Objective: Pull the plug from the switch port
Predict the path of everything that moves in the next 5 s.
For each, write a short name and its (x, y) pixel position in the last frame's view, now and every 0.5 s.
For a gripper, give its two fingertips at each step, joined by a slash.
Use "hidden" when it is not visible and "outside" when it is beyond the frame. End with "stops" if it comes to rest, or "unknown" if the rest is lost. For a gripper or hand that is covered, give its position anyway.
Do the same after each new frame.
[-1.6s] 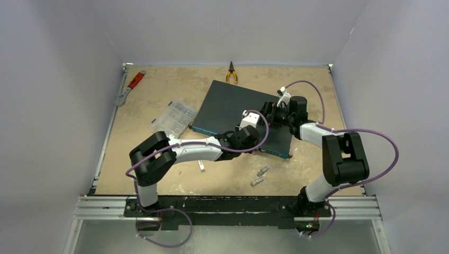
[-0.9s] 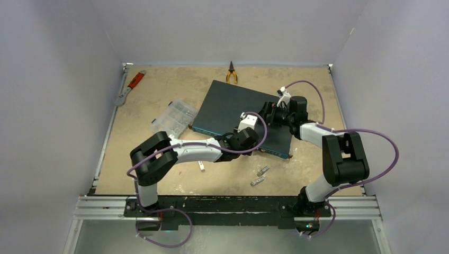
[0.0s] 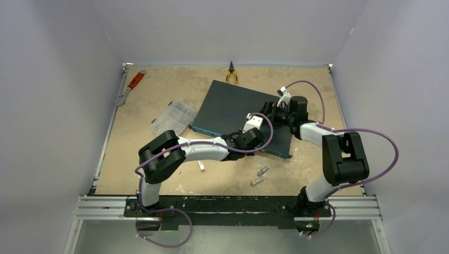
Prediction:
robot's left gripper: (247, 145)/(251, 146) (246, 145)/(250, 146) (244, 148)/(245, 148) (244, 145)/(251, 147) (247, 145)/(249, 145) (246, 145)/(248, 145) (245, 150)/(246, 150) (245, 164)/(246, 165) (255, 167)/(256, 168) (253, 165)/(262, 172) (253, 156)/(263, 163)

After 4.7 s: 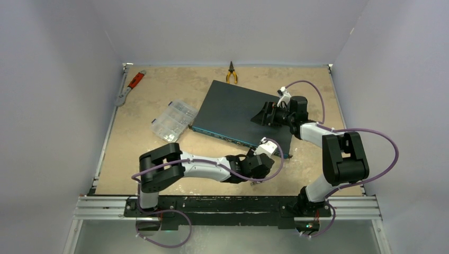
robot's left gripper: (254, 164)/(264, 171) (248, 146)/(259, 152) (235, 143)/(246, 147) (238, 143)/(248, 148) (258, 150)/(267, 155) (259, 150)/(267, 154) (260, 149)/(266, 152) (262, 151)/(263, 152) (262, 152)/(264, 153) (256, 157)/(258, 157) (251, 159)/(253, 160)

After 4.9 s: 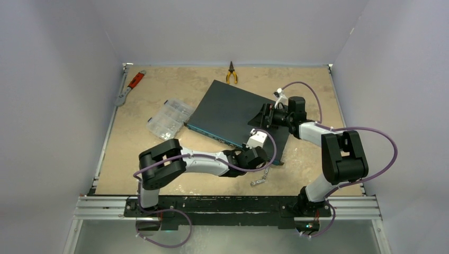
robot's left gripper: (252, 159)/(254, 160) (249, 161)/(250, 162) (237, 173)/(239, 174) (235, 174)/(238, 176) (237, 166)/(248, 174) (238, 149)/(250, 155) (241, 151)/(248, 154) (244, 154)/(250, 157) (244, 153)/(249, 156) stops

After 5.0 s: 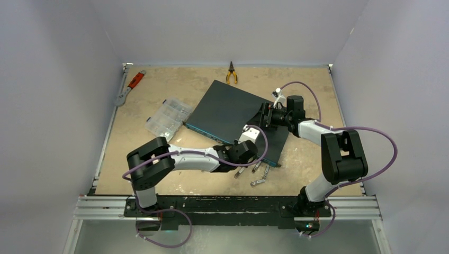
robot's left gripper: (244, 156)/(245, 157) (240, 161)/(242, 161) (235, 162)/(237, 163) (239, 156)/(250, 161) (242, 154)/(247, 157) (244, 155)/(245, 155) (239, 157)/(241, 158) (229, 155)/(231, 156) (214, 153)/(216, 153) (209, 157)/(211, 158) (205, 156)/(216, 158)

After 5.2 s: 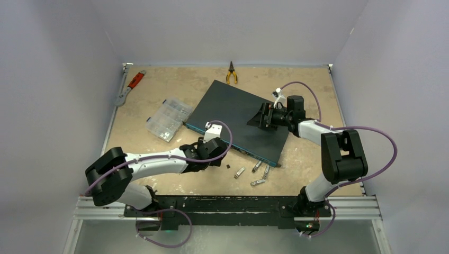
robot's left gripper: (206, 154)/(218, 157) (225, 155)/(237, 156) (235, 159)/(240, 157) (240, 159)/(244, 157) (245, 159)/(248, 157) (246, 156)/(247, 153) (247, 155)/(248, 153) (249, 154)/(249, 153) (245, 154)/(246, 153) (245, 155)/(246, 154) (249, 155)/(250, 153)

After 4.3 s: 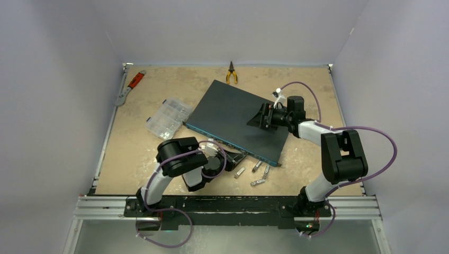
robot's left gripper: (245, 155)/(245, 154) (248, 155)/(249, 153) (249, 154)/(250, 153) (248, 155)/(248, 154) (246, 155)/(246, 154) (246, 156)/(247, 154) (247, 155)/(248, 153) (247, 154)/(248, 153) (244, 156)/(244, 155) (239, 159)/(240, 158) (229, 149)/(237, 145)

